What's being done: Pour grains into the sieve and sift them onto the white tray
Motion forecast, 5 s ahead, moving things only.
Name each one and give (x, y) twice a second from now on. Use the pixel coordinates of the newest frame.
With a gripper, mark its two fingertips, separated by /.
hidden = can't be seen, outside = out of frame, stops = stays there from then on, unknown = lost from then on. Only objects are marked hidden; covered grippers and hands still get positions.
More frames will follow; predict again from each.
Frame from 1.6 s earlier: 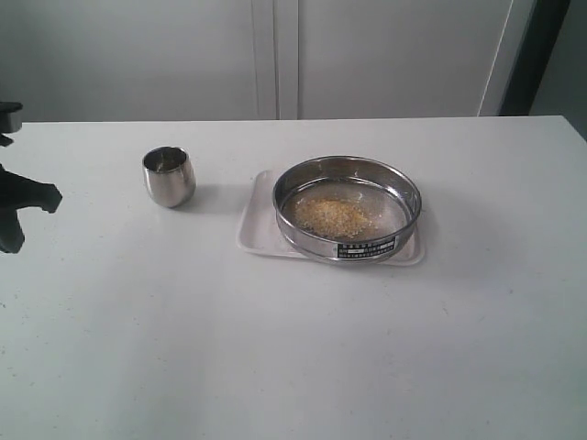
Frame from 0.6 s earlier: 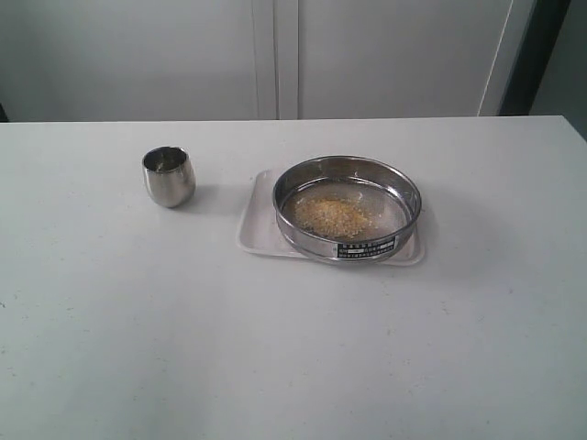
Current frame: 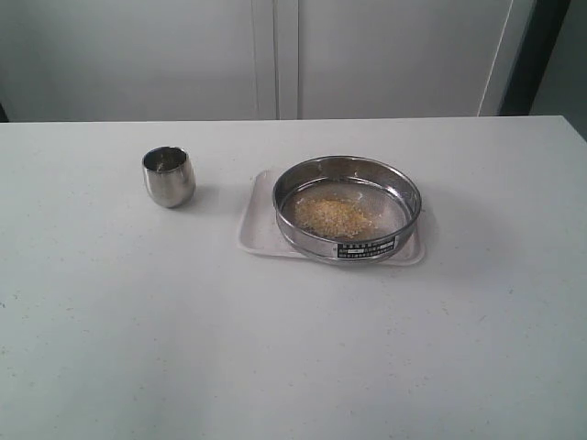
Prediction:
robot's right gripper: outside outside outside outside outside outside outside outside outside (561, 141)/(561, 141) (491, 170)/(491, 170)

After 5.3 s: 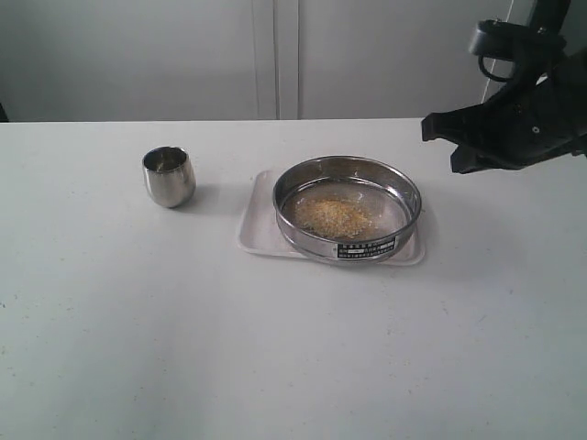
round metal sieve: (347, 209) (347, 209) (347, 209) (347, 209) (345, 210) (342, 213) (341, 215) (339, 203) (337, 191) (337, 182) (341, 177)
robot's right gripper: (456, 166)/(456, 166) (413, 175)/(413, 175) (418, 183)/(421, 182) (404, 199)/(423, 199) (399, 216)/(416, 217) (399, 216)/(410, 218) (402, 219)/(406, 219) (401, 217)/(405, 217) (398, 213)/(403, 214) (393, 186)/(398, 187) (393, 179)/(397, 179)

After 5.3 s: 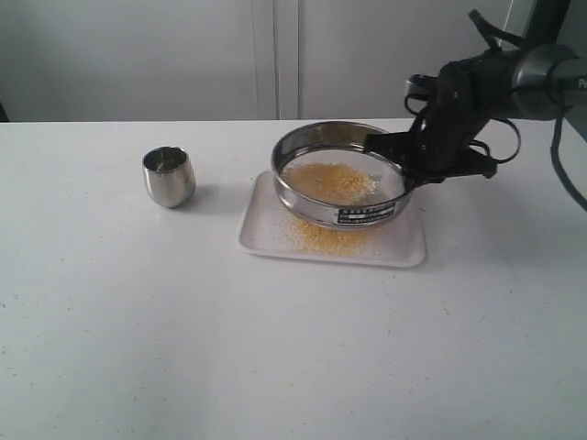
round metal sieve: (343, 174) (337, 179) (362, 181) (360, 184) (352, 179) (370, 175) (357, 177) (344, 174) (349, 177) (355, 180) (360, 180)
robot's right gripper: (401, 182)/(406, 183) (387, 182)/(391, 183) (419, 185)/(424, 186) (412, 184)/(417, 185) (425, 182)/(430, 183) (429, 181)/(434, 182) (405, 187)/(410, 188) (393, 181)/(397, 182) (418, 188)/(422, 189) (426, 194)/(430, 195) (399, 179)/(403, 180)

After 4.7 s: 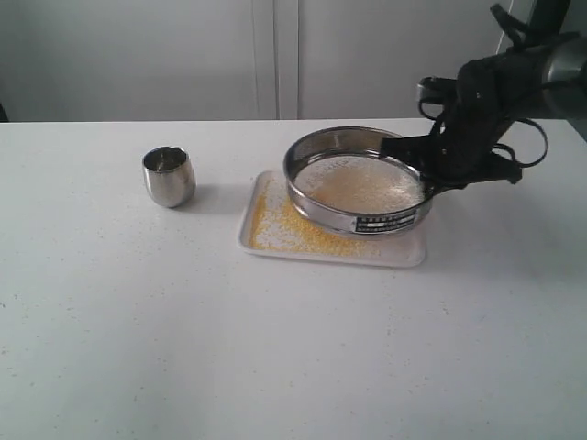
round metal sieve: (358, 181) (362, 179) (354, 174) (352, 180) (350, 187) (341, 193) (332, 198) (324, 200) (319, 194) (314, 189) (329, 193)
robot's right gripper: (431, 189)/(436, 190) (448, 195)/(453, 196) (403, 179)/(408, 180) (389, 188)/(393, 189) (390, 187)/(394, 188) (384, 184)/(388, 185) (403, 203)/(407, 204) (394, 207)/(398, 208) (367, 204)/(371, 205) (383, 203)/(388, 204) (394, 205)/(398, 207)

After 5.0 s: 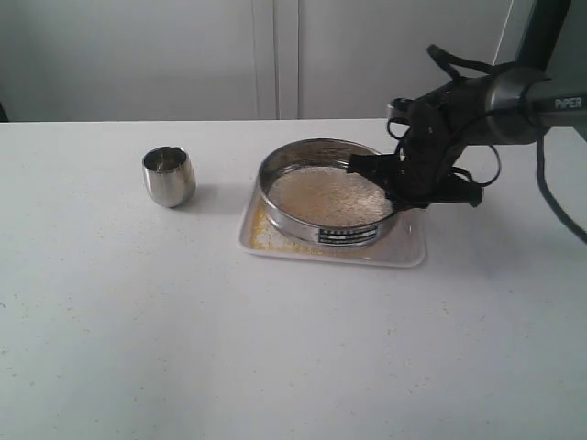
round metal sieve: (329, 193) (316, 187) (320, 184) (343, 202) (348, 218) (307, 256) (270, 285) (239, 313) (230, 322) (239, 318) (242, 321)
robot's right gripper: (394, 205)/(398, 207) (381, 198)/(385, 199) (391, 192)/(396, 194) (418, 210)/(423, 211) (425, 221)/(430, 222) (388, 245)/(394, 246) (348, 262)/(354, 262) (319, 292)/(324, 292) (306, 306)/(311, 306) (321, 299)/(326, 298) (320, 301)/(325, 301)

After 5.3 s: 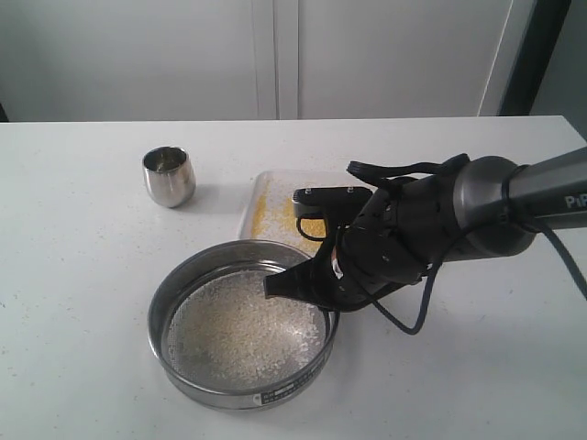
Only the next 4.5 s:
robot's right gripper: (320, 301)/(325, 301) (307, 300)/(332, 298) (304, 300)/(333, 298) (316, 268)/(335, 267) (359, 264)/(359, 264) (405, 244)/(405, 244) (489, 252)/(489, 252) (565, 237)/(565, 237) outside outside

